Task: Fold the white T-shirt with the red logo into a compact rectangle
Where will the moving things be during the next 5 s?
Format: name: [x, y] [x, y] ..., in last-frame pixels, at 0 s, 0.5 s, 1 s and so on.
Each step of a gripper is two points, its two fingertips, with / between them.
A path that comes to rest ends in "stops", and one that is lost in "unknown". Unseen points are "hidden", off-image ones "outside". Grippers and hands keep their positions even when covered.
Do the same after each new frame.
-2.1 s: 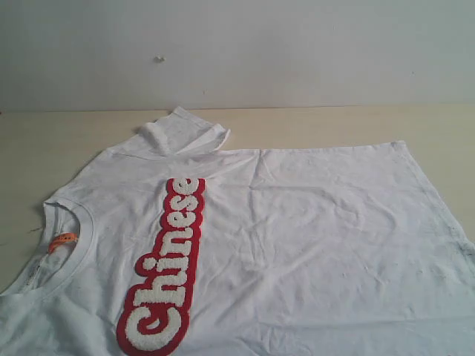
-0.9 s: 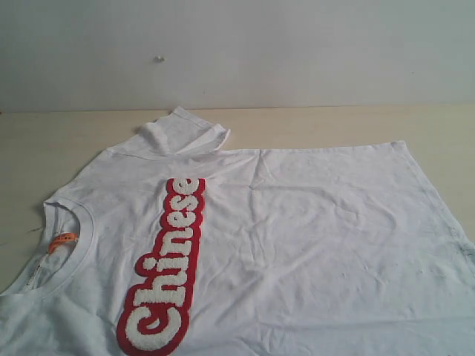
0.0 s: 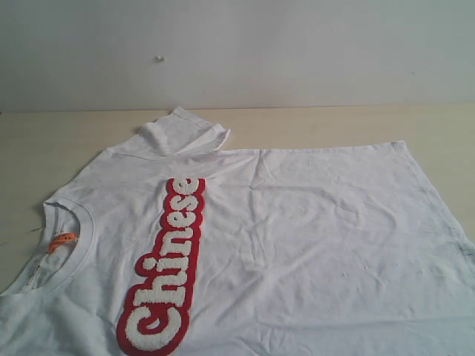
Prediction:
robot's left gripper: outside outside outside [80, 208]/[80, 208] [45, 236]/[44, 243] [68, 192]/[53, 254] [52, 226]/[20, 288] [54, 224]/[20, 285] [57, 235]/[23, 295] stops
robot's right gripper: outside outside outside [447, 118]/[448, 118] [396, 159]/[396, 159] [392, 163]/[392, 163] [386, 159]/[386, 158] [385, 159]/[385, 158] [384, 158]/[384, 158] [383, 158]/[383, 157] [352, 167]/[384, 141]

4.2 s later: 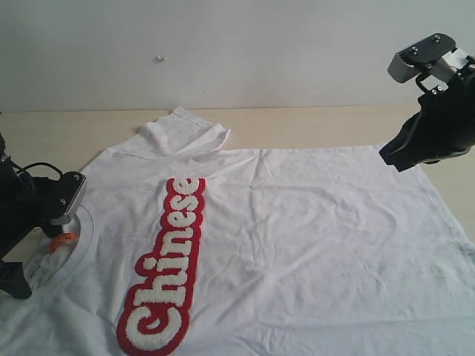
robot's right gripper: [383, 158]/[383, 157] [374, 158]/[378, 155] [351, 167]/[384, 141] [349, 164]/[383, 142] [401, 211]/[415, 147] [439, 239]/[434, 173] [464, 250]/[453, 192] [462, 259]/[447, 205] [473, 260]/[455, 206] [468, 267]/[449, 214] [468, 262]/[446, 208]

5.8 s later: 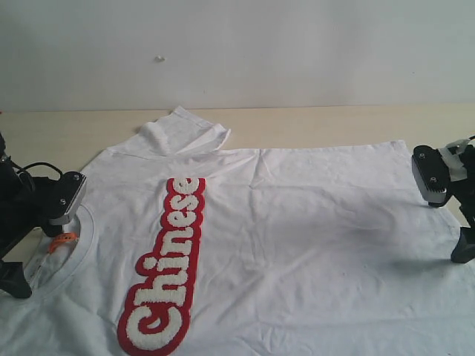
robot's right gripper: [456, 262]/[437, 209] [459, 263]/[438, 210] [459, 264]/[438, 210] [459, 264]/[438, 210] [459, 265]/[438, 211] [446, 238]/[445, 234] [442, 236]/[442, 232] [438, 230]/[439, 226] stops

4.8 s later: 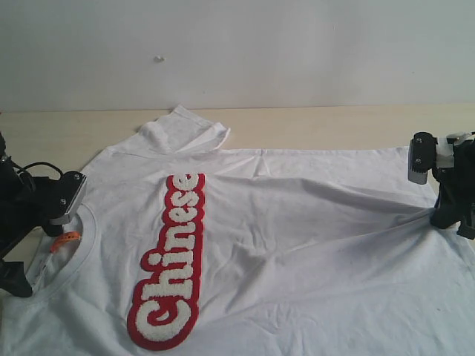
white T-shirt with red logo: [246, 249] [246, 248] [245, 247] [233, 207] [212, 143] [197, 125] [186, 163] [197, 221] [207, 216] [217, 211] [217, 211]
robot's left gripper: [59, 237]/[27, 296] [60, 234]/[34, 293] [51, 256]/[49, 260] [41, 169]/[42, 173] outside outside outside outside outside/[29, 126] [21, 148]/[21, 149] [106, 241]/[106, 241]
robot's right gripper: [438, 229]/[438, 225] [438, 229]/[438, 225] [438, 230]/[438, 227] [444, 177]/[445, 173] [466, 85]/[468, 80] outside outside [438, 155]/[442, 153] [424, 131]/[438, 125] [413, 129]/[413, 129] [416, 172]/[416, 172]

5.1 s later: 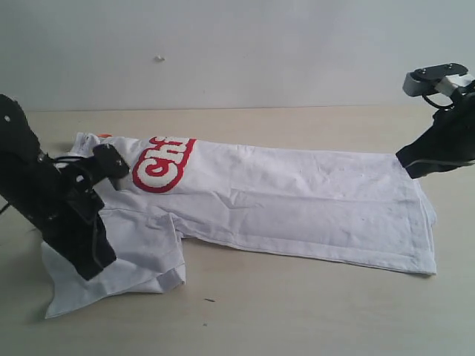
white T-shirt with red logo: [217, 211] [212, 220] [209, 224] [207, 225] [205, 226] [203, 225] [203, 225] [203, 225] [203, 225] [200, 225] [209, 218]
robot's left gripper: [112, 262]/[112, 263] [100, 313]/[101, 314] [101, 253]/[101, 254] [121, 180]/[121, 180] [93, 192]/[93, 192] [59, 155]/[59, 155] [91, 227]/[92, 228] [151, 316]/[160, 337] [149, 297]/[169, 340] [137, 313]/[138, 318] [139, 219]/[138, 225]
robot's right gripper: [410, 172]/[410, 172] [407, 166]/[408, 166] [402, 165]/[402, 165] [388, 189]/[388, 189] [376, 199]/[376, 199] [372, 195]/[372, 195] [392, 108]/[392, 108] [405, 119]/[406, 119] [403, 105]/[404, 105] [403, 102]/[403, 102] [404, 100]/[405, 100]

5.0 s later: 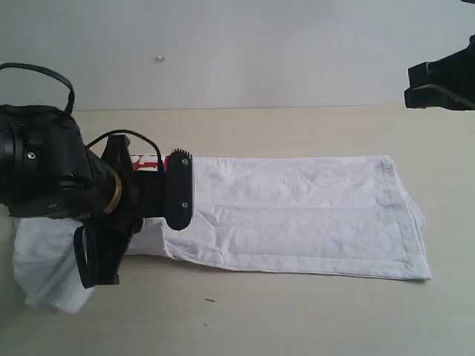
white T-shirt with red logo: [209, 218] [216, 213] [221, 210] stops
robot's left gripper: [139, 219]/[138, 225] [150, 194]/[146, 200] [163, 147]/[155, 171] [155, 163]/[155, 163] [119, 148]/[120, 149] [124, 191]/[124, 191] [102, 220]/[103, 220] [141, 192]/[141, 192] [170, 206]/[171, 206] [164, 178]/[166, 179] [172, 220]/[182, 225]

